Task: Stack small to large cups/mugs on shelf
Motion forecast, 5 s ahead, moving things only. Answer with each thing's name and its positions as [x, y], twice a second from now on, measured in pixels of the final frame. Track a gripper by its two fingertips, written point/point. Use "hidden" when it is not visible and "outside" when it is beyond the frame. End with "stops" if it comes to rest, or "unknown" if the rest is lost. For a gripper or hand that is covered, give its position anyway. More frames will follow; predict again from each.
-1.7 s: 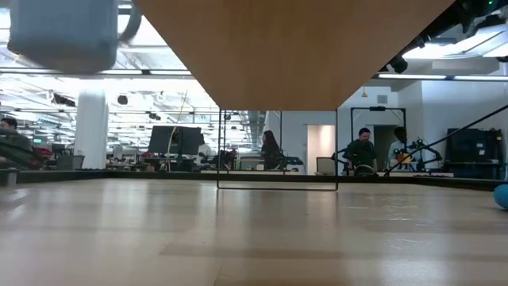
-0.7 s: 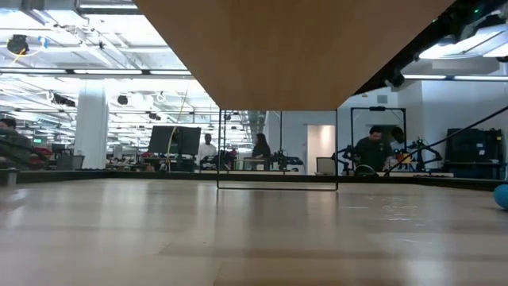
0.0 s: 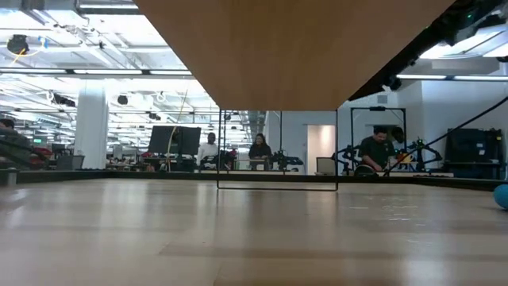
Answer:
robot's right gripper: [339, 99]/[343, 100] [344, 94]/[349, 95] [345, 95]/[350, 96] [345, 95]/[350, 96] [345, 95]/[349, 96] [345, 95]/[349, 96] [345, 95]/[349, 96] [345, 95]/[349, 96] [345, 95]/[349, 96] [349, 22]/[351, 30] outside

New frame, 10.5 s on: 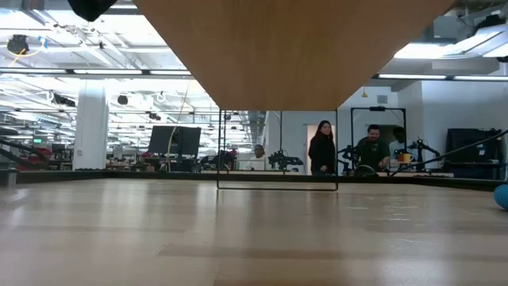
robot's left gripper: outside outside outside [151, 50]/[151, 43] [154, 78]/[156, 72] [146, 83]/[147, 78] [138, 86]/[140, 80] [138, 86]/[140, 81] [140, 89]/[142, 86] [142, 101]/[143, 100] [143, 98]/[143, 95]
robot's right gripper: outside outside outside outside/[384, 1] [387, 25]/[381, 34] [397, 24]/[390, 33] [397, 30]/[391, 39] [392, 42]/[387, 50] [386, 69]/[383, 76] [384, 77]/[381, 82] [381, 85]/[379, 91]

